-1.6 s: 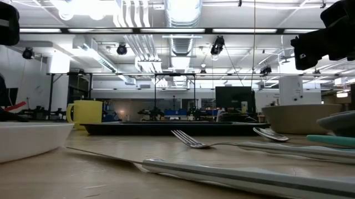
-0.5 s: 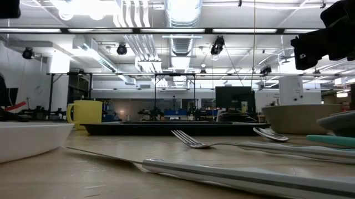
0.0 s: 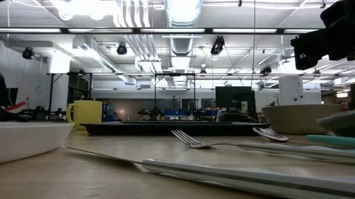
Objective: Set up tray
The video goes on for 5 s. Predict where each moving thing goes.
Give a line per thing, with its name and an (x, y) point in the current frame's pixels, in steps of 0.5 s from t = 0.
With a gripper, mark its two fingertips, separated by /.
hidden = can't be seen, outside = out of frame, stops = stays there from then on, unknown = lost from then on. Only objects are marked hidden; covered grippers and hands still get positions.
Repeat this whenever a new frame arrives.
robot's left gripper: outside outside (113, 12)/(111, 6) (107, 41)/(106, 35) (93, 61)/(96, 58) (92, 83)/(95, 80) (94, 91)/(98, 89) (93, 99)/(97, 98) (93, 106)/(96, 105) (96, 110)/(99, 109) (97, 110)/(100, 109)

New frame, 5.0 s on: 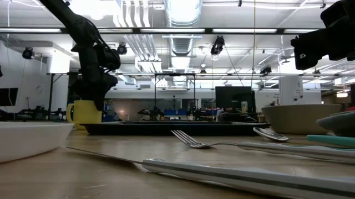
yellow mug: (86, 115) (87, 114) (105, 99) (123, 102) (130, 110) (130, 112) stops
robot's left gripper: (97, 110)/(100, 109) (97, 108)/(97, 108) (113, 92)/(113, 92) (127, 96)/(127, 96) (134, 104)/(134, 104) (135, 106)/(135, 106) (136, 106)/(136, 106) (135, 106)/(135, 106) (131, 106)/(133, 106) (133, 98)/(134, 98) (128, 81)/(130, 81)

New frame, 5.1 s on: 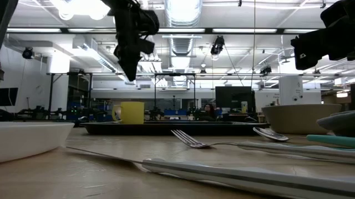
robot's left gripper: (130, 78)/(131, 77) (132, 65)/(132, 64) (118, 48)/(115, 44) (116, 25)/(111, 16) outside outside outside outside outside outside outside

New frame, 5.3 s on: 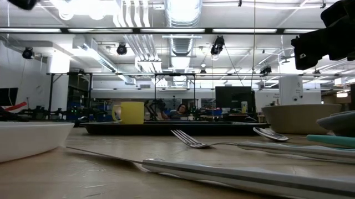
white plate: (17, 141) (16, 141) (16, 140) (16, 134) (22, 105) (38, 78) (65, 58) (92, 81) (118, 105) (132, 116) (137, 119)
robot's left gripper: outside outside outside outside outside (5, 17)/(4, 17) (70, 23)/(70, 23) (117, 55)/(117, 55) (123, 101)/(123, 101) (128, 113)/(128, 113) (133, 114)/(133, 114)

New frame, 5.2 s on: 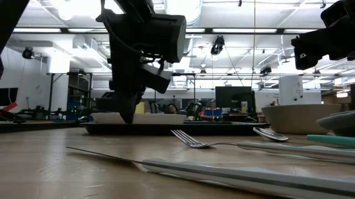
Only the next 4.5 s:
robot's left gripper: (131, 116)/(131, 116) (131, 118)/(131, 118) (131, 119)/(130, 119) (129, 112)/(127, 116) (138, 72)/(137, 74) (138, 60)/(139, 60) (144, 57)/(144, 55) (126, 38)/(125, 33) (109, 21)/(108, 15) (106, 24)/(104, 19)

